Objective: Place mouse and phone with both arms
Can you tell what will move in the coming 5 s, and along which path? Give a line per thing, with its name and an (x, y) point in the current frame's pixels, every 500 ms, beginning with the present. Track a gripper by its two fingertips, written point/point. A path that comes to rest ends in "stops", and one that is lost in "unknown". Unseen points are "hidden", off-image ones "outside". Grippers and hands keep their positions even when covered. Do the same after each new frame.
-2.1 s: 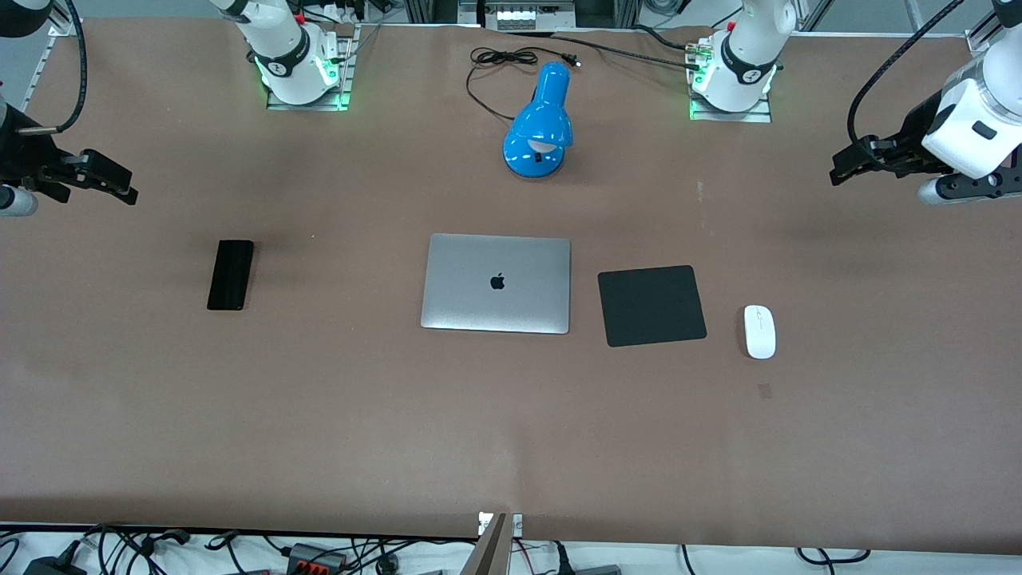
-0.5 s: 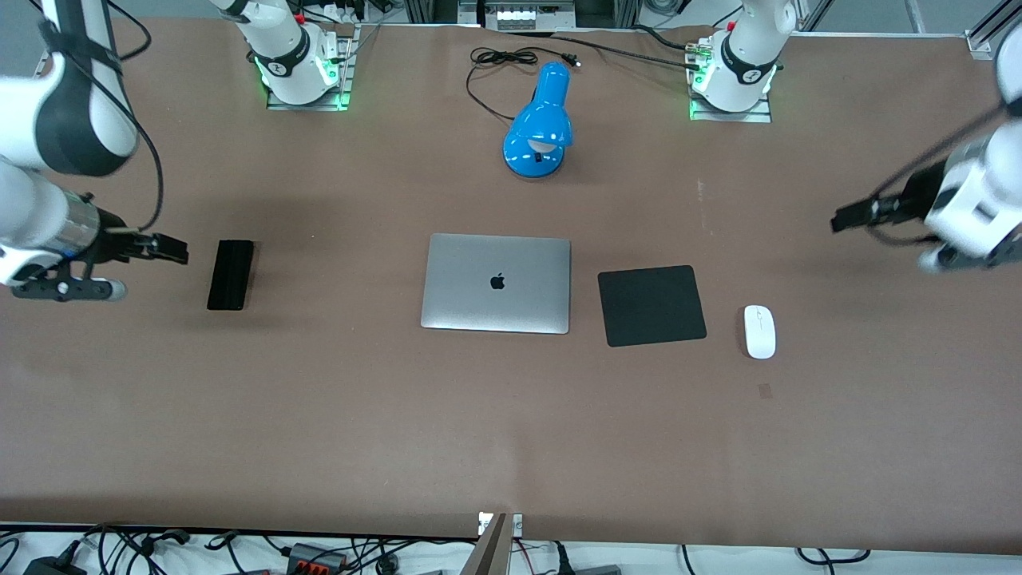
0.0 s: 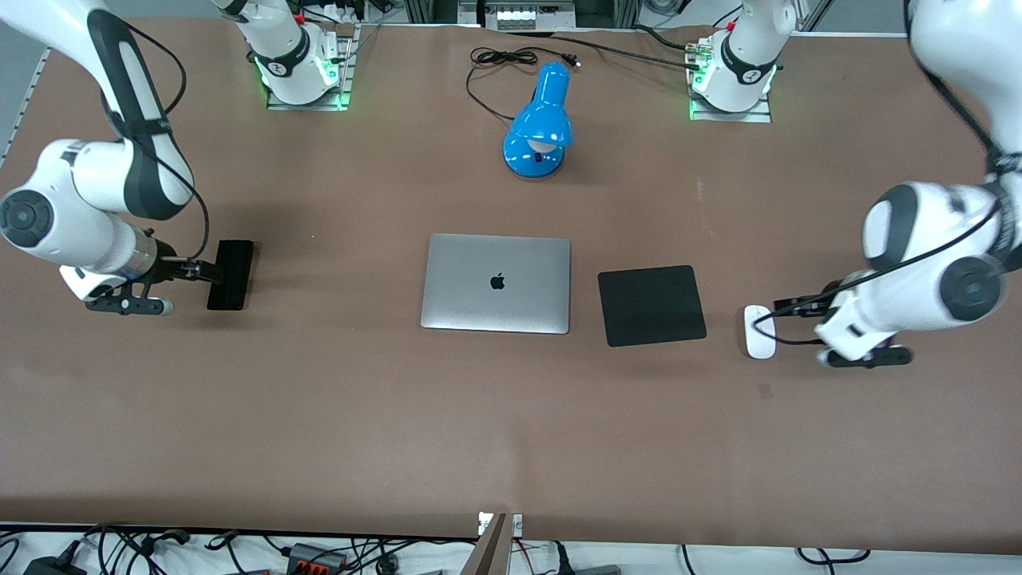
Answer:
black phone: (230, 275) (230, 275) (230, 275) (230, 275) (230, 275) (231, 275) (232, 271) (236, 278) (287, 282) (355, 282) (389, 283)
white computer mouse: (760, 331) (760, 331) (760, 331) (760, 331) (760, 331) (760, 331) (760, 331) (762, 331) (749, 325) (729, 317) (696, 306)
robot's left gripper: (778, 310)/(827, 307) (747, 319)/(792, 320) (741, 328)/(783, 330) (737, 329)/(778, 332) (734, 330)/(775, 332) (735, 330)/(775, 332) (737, 330)/(775, 333) (746, 331)/(776, 333) (746, 331)/(773, 333) (729, 321)/(756, 324) (674, 304)/(702, 306)
robot's right gripper: (174, 276)/(217, 279) (190, 282)/(231, 285) (199, 279)/(239, 282) (205, 278)/(244, 282) (209, 277)/(247, 280) (213, 273)/(251, 276) (219, 269)/(250, 271) (212, 275)/(247, 275) (300, 285)/(334, 288) (352, 279)/(384, 285) (370, 280)/(402, 285)

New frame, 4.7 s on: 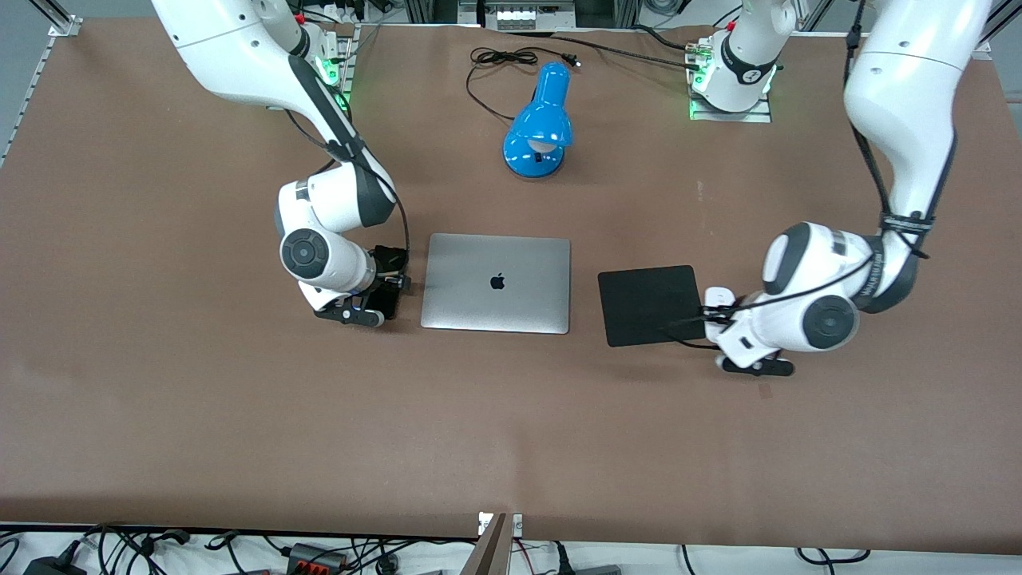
white computer mouse: (720, 313) (675, 300) (665, 299) (655, 299) stops
robot's left gripper: (705, 314)/(733, 316) (658, 301)/(686, 303) (640, 296)/(668, 299) (639, 298)/(666, 300) (638, 297)/(665, 300) (637, 298)/(665, 300) (633, 298)/(671, 300) (676, 293)/(723, 292) (749, 260)/(804, 252) (783, 226)/(839, 216) (767, 205)/(827, 198)
robot's right gripper: (367, 279)/(399, 284) (373, 279)/(404, 284) (381, 278)/(412, 281) (376, 280)/(408, 283) (373, 281)/(409, 284) (333, 288)/(376, 294) (215, 287)/(268, 292) (91, 291)/(151, 292) (44, 276)/(110, 275) (74, 242)/(135, 241) (71, 219)/(133, 218)

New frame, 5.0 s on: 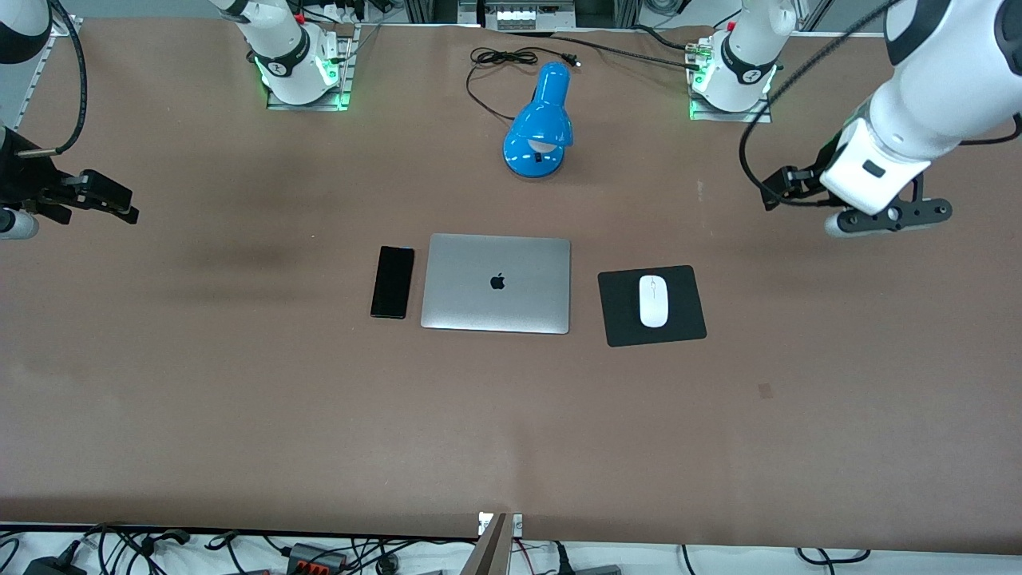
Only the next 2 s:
robot's left gripper: (767, 204)/(827, 198) (796, 196)/(856, 198) (786, 189)/(846, 192) (806, 193)/(870, 195) (800, 191)/(866, 194)

